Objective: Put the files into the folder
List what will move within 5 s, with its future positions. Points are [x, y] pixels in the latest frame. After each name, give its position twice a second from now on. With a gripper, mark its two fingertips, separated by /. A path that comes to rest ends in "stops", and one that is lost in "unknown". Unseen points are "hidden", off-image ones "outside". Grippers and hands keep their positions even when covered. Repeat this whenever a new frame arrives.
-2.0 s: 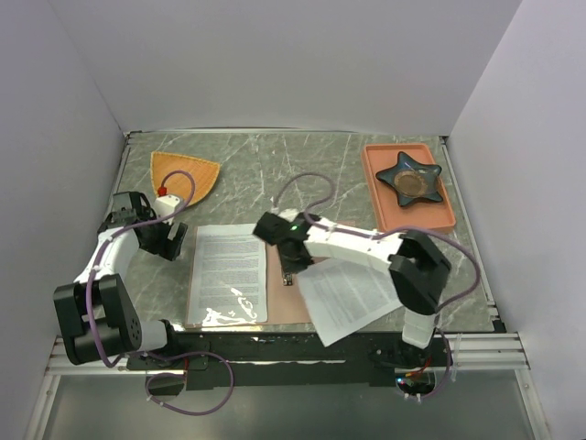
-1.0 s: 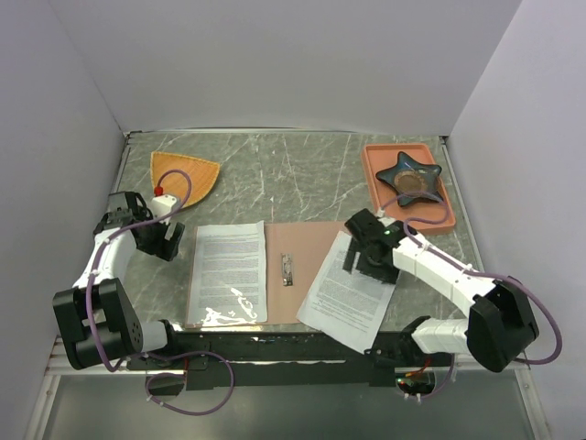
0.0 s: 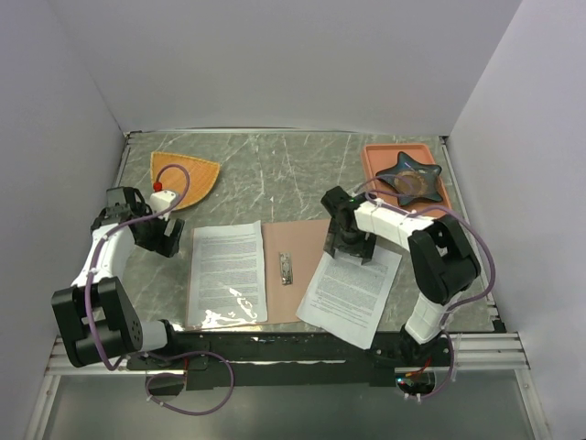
printed white paper sheets: [350, 288] [350, 288] [350, 289] [352, 291] [352, 290] [352, 290] [352, 290] [352, 290] [353, 290] [348, 282] [342, 273]
robot's left gripper: [152, 237]/[178, 249] [185, 224]/[207, 240] [182, 230]/[205, 246] [180, 232]/[203, 248] stops
robot's right gripper: [336, 256]/[362, 262] [328, 233]/[350, 237] [333, 234]/[349, 237] [342, 234]/[342, 234] [327, 224]/[327, 224] [332, 229]/[346, 230] [336, 229]/[349, 231] [343, 230]/[349, 232] [345, 232]/[345, 232] [328, 226]/[328, 226] [300, 220]/[300, 220]

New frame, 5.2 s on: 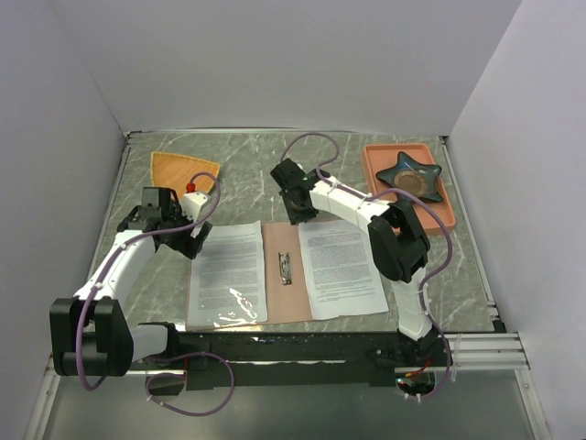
printed white paper sheets: [341, 269] [341, 269] [341, 269] [341, 270] [339, 273] [338, 260] [337, 250] [335, 252] stops
pink folder with metal clip: [276, 272] [276, 272] [276, 272] [275, 272] [275, 266] [276, 254] [273, 252] [271, 253] stops
robot's left gripper: [177, 233]/[201, 249] [200, 216]/[223, 233] [250, 242]/[261, 252] [267, 256]/[272, 261] [275, 249]/[281, 254] [273, 236]/[279, 241] [270, 226]/[278, 231] [259, 225]/[267, 231] [261, 250]/[266, 253] [271, 256]/[275, 258] [272, 257]/[275, 259]
robot's right gripper: [297, 223]/[305, 220] [284, 215]/[294, 213] [293, 280]/[296, 280] [286, 280]/[286, 280] [278, 277]/[278, 277] [283, 260]/[283, 260] [279, 260]/[279, 260] [285, 252]/[288, 252] [286, 259]/[288, 259] [283, 257]/[284, 257] [283, 257]/[283, 257]

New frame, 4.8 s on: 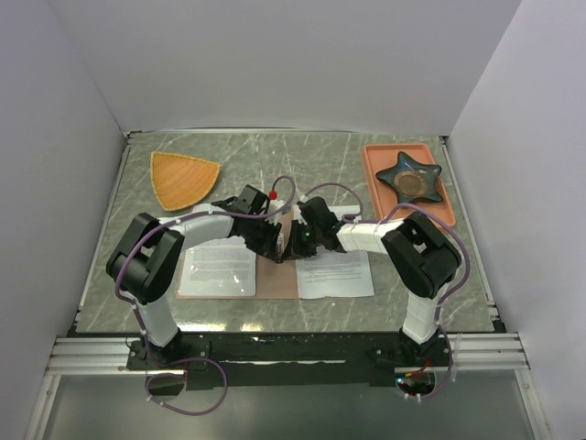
printed white paper sheets: [332, 252] [332, 253] [332, 256] [327, 261] [323, 266] [320, 268] [320, 268] [321, 268] [321, 269] [321, 269] [320, 264]
robot's left gripper: [272, 257]/[275, 258] [273, 258]/[276, 259] [274, 257]/[276, 258] [275, 257]/[276, 257] [266, 256]/[271, 259] [265, 257]/[269, 260] [261, 257]/[263, 258] [262, 259]/[263, 260] [264, 261]/[265, 261] [267, 261]/[267, 261] [276, 246]/[277, 246]
robot's right gripper: [283, 257]/[283, 257] [283, 257]/[283, 257] [282, 259]/[282, 259] [282, 260]/[282, 260] [274, 262]/[274, 262] stops

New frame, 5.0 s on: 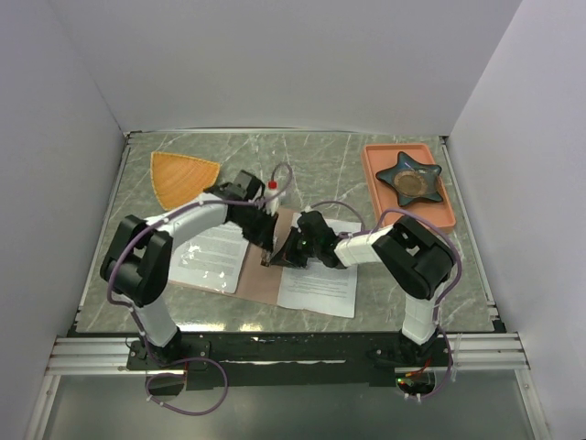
printed white paper sheets: [320, 264] [326, 265] [336, 266] [341, 267] [341, 267] [331, 261] [314, 252] [312, 252] [310, 251] [309, 251] [306, 253]
robot's left gripper: [273, 251]/[274, 251] [259, 219]/[260, 219] [249, 240]/[250, 240] [256, 249]/[257, 249] [255, 251]/[256, 251] [257, 250]/[257, 250] stops
robot's right gripper: [274, 265]/[274, 265] [275, 264]/[275, 264] [311, 250]/[324, 254] [367, 259]/[391, 269] [362, 269]/[385, 280] [351, 265]/[369, 274] [350, 271]/[350, 271] [350, 269]/[350, 269] [345, 254]/[358, 260] [346, 256]/[346, 256] [344, 252]/[344, 252]

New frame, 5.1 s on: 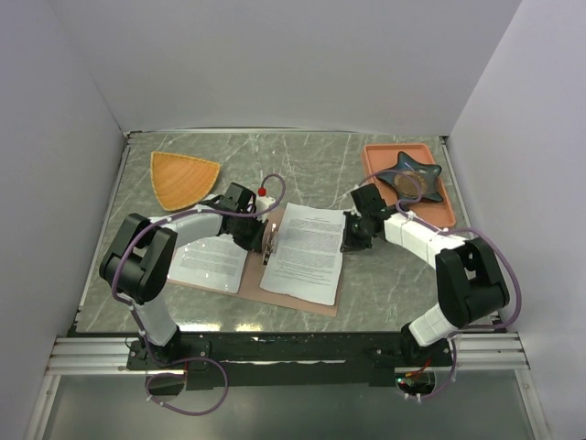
printed white paper sheets: [305, 254] [304, 257] [303, 260] [305, 262] [310, 265] stops
robot's left gripper: [261, 251]/[261, 251] [261, 252]/[261, 252] [262, 253]/[262, 253] [266, 259]/[266, 259] [267, 266]/[267, 266] [266, 265]/[266, 265] [245, 233]/[245, 234] [224, 244]/[224, 244] stops
robot's right gripper: [342, 250]/[342, 250] [337, 253]/[337, 253] [333, 252]/[333, 252] [336, 255]/[336, 255] [340, 259]/[345, 259] [341, 260]/[360, 261] [300, 225]/[318, 230] [267, 216]/[281, 219] [264, 223]/[277, 226] [261, 223]/[274, 226] [261, 227]/[274, 230]

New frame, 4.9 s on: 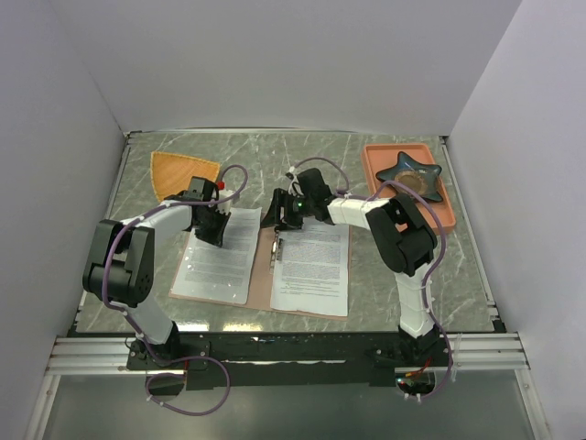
robot's right gripper: [261, 226]/[274, 229] [261, 230]/[272, 233] [259, 224]/[268, 228] [261, 228]/[270, 232] [259, 219]/[271, 223] [259, 220]/[271, 224] [261, 223]/[272, 228] [261, 228]/[271, 232] [260, 231]/[269, 236] [254, 231]/[263, 234] [252, 240]/[261, 244]

